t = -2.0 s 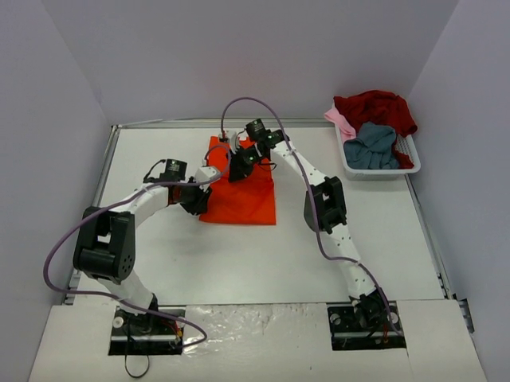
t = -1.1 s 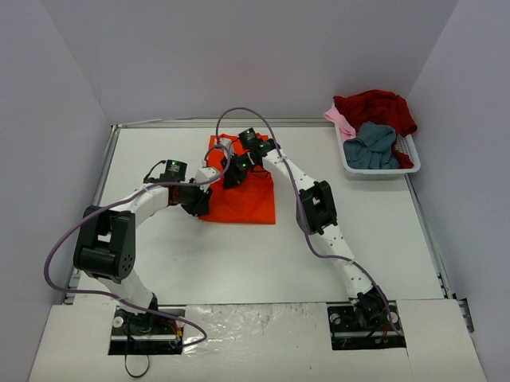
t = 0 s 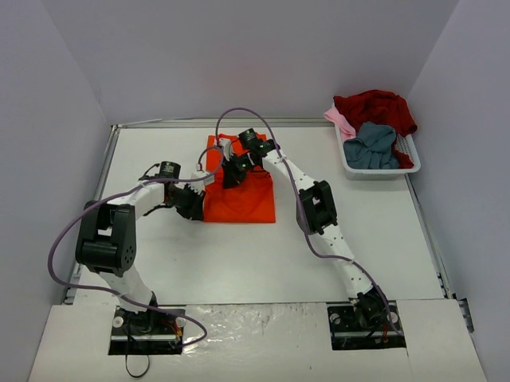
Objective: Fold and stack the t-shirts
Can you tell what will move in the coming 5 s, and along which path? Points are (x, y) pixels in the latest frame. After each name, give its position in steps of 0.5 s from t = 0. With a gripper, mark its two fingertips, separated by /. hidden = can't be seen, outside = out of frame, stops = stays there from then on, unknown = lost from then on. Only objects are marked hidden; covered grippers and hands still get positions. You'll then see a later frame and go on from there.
orange t-shirt: (238, 181) (234, 182) (233, 183) (236, 183) (236, 183) (236, 183) (236, 183) (235, 184) (233, 187) stops
robot's left gripper: (203, 221)/(203, 221) (199, 223)/(199, 223) (192, 230)/(193, 231) (188, 216)/(190, 218) (200, 217)/(202, 221) (196, 222)/(198, 227) (200, 220)/(202, 224) (205, 227)/(205, 227) (200, 232)/(200, 232) stops
robot's right gripper: (222, 189)/(222, 189) (219, 191)/(219, 191) (219, 191)/(219, 191) (222, 193)/(225, 188) (261, 170)/(266, 161) (281, 191)/(286, 184) (284, 190)/(290, 183) (291, 203)/(295, 193) (280, 226)/(281, 213) (269, 228)/(270, 216) (265, 229)/(265, 219)

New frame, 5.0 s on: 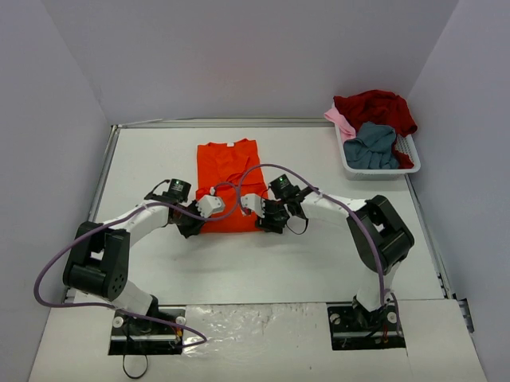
orange t-shirt: (231, 189) (235, 191) (240, 197) (242, 213) (245, 219) (246, 218) (245, 213) (246, 209) (247, 205) (245, 199) (241, 196)
robot's left gripper: (198, 235)/(198, 235) (197, 236)/(197, 236) (197, 241)/(197, 241) (196, 253)/(196, 253) (198, 257)/(198, 257) (201, 247)/(201, 247) (199, 239)/(199, 239) (200, 226)/(200, 226) (205, 206)/(205, 206) (204, 198)/(204, 198) (201, 200)/(201, 200)
robot's right gripper: (265, 229)/(265, 219) (262, 222)/(262, 222) (272, 230)/(272, 230) (278, 249)/(278, 249) (281, 254)/(281, 254) (280, 248)/(280, 248) (281, 229)/(281, 229) (283, 215)/(283, 215) (283, 198)/(283, 198) (276, 182)/(276, 182) (266, 179)/(266, 179)

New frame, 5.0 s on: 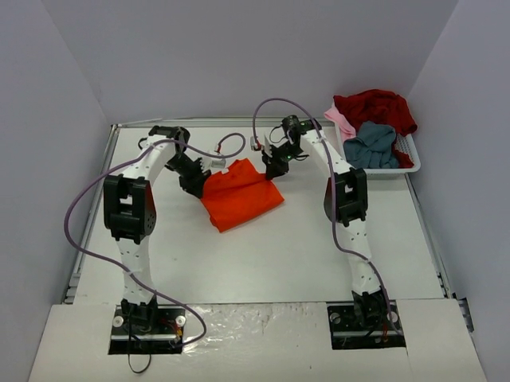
orange t-shirt: (241, 196) (238, 194) (231, 189) (219, 190) (213, 191) (213, 191) (213, 191) (214, 192) (231, 199) (261, 223) (262, 224)
robot's left gripper: (201, 200)/(201, 200) (201, 199)/(201, 199) (198, 193)/(198, 193) (190, 211)/(190, 211) (186, 212)/(187, 213) (173, 206)/(177, 211) (140, 201)/(148, 205) (123, 230)/(133, 233) (117, 228)/(128, 230) (121, 225)/(133, 228) (123, 224)/(138, 228)
robot's right gripper: (266, 179)/(266, 179) (260, 173)/(260, 172) (251, 159)/(252, 154) (240, 175)/(243, 159) (258, 166)/(261, 156) (282, 176)/(282, 176) (254, 170)/(254, 170) (224, 191)/(224, 191) (249, 202)/(249, 202) (271, 232)/(271, 232) (274, 225)/(275, 222)

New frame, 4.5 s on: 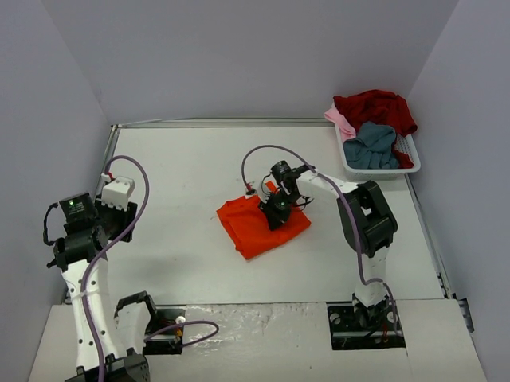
orange t-shirt: (261, 223) (262, 224) (262, 224) (261, 225) (258, 227) (257, 229) (257, 228) (258, 228) (256, 227) (254, 223) (252, 218)
robot's left gripper: (120, 225)/(132, 228) (122, 224)/(137, 228) (154, 210)/(165, 212) (159, 200)/(170, 197) (153, 200)/(164, 196) (152, 199)/(164, 196) (150, 200)/(162, 197) (149, 201)/(162, 198) (151, 206)/(165, 200) (163, 211)/(172, 201) (199, 217)/(207, 206)
robot's right gripper: (271, 229)/(271, 229) (273, 226)/(274, 225) (276, 224)/(278, 217) (267, 246)/(267, 233) (260, 256)/(258, 243) (253, 259)/(251, 244) (248, 255)/(247, 239) (246, 263)/(243, 247) (238, 249)/(238, 248) (239, 244)/(239, 243) (233, 230)/(233, 229)

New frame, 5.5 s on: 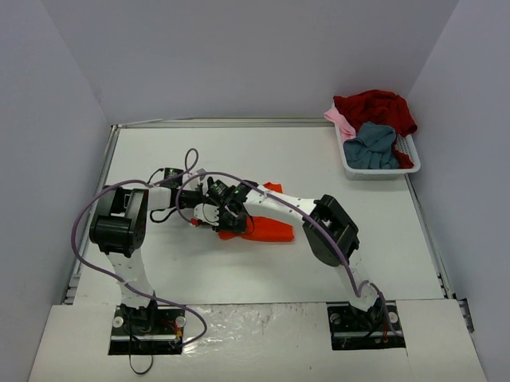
orange t-shirt: (255, 214) (253, 207) (255, 206) (255, 207) (252, 210) (251, 211) (243, 206) (223, 195) (176, 193) (144, 194) (136, 192)
robot's left gripper: (223, 223)/(233, 210) (210, 221)/(222, 209) (214, 224)/(227, 212) (219, 224)/(231, 212) (222, 224)/(233, 210) (233, 223)/(233, 223) (229, 218)/(229, 217) (205, 199)/(206, 199) (155, 202)/(156, 202) (124, 203)/(124, 203) (116, 196)/(117, 196)
robot's right gripper: (236, 232)/(236, 231) (240, 227)/(240, 227) (237, 218)/(237, 217) (235, 217)/(235, 216) (232, 220)/(232, 219) (232, 225)/(232, 223) (245, 254)/(241, 233) (298, 244)/(301, 226) (300, 235)/(307, 218) stops

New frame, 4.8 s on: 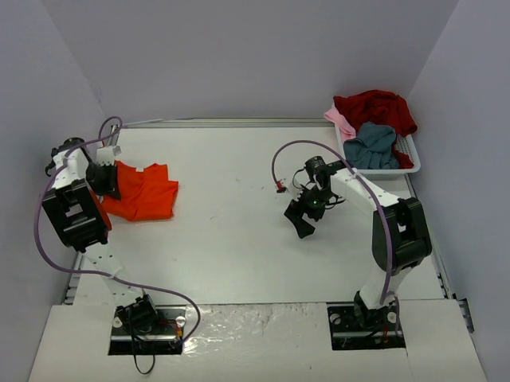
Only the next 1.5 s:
robot's left gripper: (120, 200)/(121, 200) (109, 196)/(119, 196) (89, 187)/(111, 188) (78, 174)/(110, 173)
robot's right gripper: (300, 236)/(307, 219) (301, 236)/(308, 218) (301, 236)/(309, 219) (314, 201)/(330, 181)

